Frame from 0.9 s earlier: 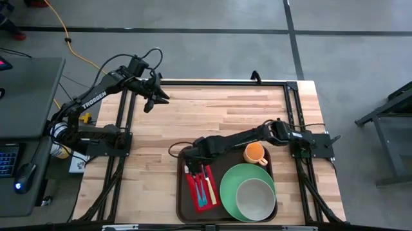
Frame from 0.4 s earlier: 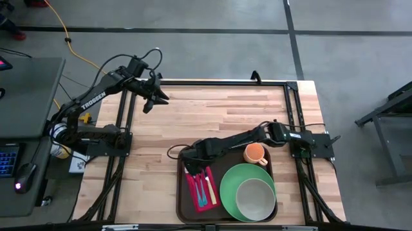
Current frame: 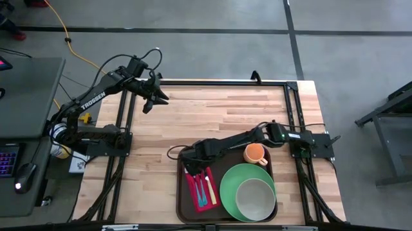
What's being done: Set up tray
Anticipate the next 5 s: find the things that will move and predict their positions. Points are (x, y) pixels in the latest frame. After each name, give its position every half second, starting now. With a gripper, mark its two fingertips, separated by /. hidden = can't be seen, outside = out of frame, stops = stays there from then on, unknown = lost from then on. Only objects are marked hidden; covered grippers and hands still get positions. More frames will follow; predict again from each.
robot's left gripper: (169, 99)/(168, 104) (169, 99)/(168, 104) (169, 99)/(168, 104) (169, 99)/(168, 104) (169, 99)/(168, 104) (169, 99)/(168, 104) (169, 99)/(168, 104) (169, 99)/(168, 104) (161, 100)/(160, 106) (139, 114)/(139, 120) (152, 107)/(152, 113)
robot's right gripper: (204, 163)/(204, 163) (206, 162)/(206, 162) (210, 163)/(210, 163) (213, 170)/(213, 170) (212, 179)/(212, 179) (211, 176)/(211, 176) (212, 177)/(212, 177) (216, 162)/(216, 162) (244, 129)/(244, 129) (264, 107)/(264, 107) (252, 107)/(252, 107)

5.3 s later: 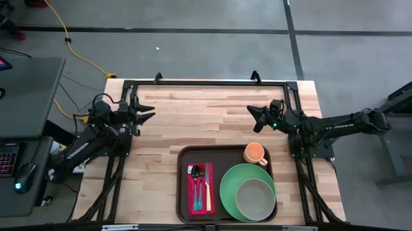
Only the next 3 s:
robot's left gripper: (155, 107)/(155, 113) (166, 113)/(166, 119) (170, 114)/(171, 120) (169, 118)/(170, 121) (168, 122)/(169, 123) (165, 121)/(166, 124) (166, 123)/(166, 126)
robot's right gripper: (246, 107)/(246, 107) (253, 110)/(253, 110) (259, 112)/(259, 112) (260, 118)/(260, 118) (258, 123)/(258, 123) stops

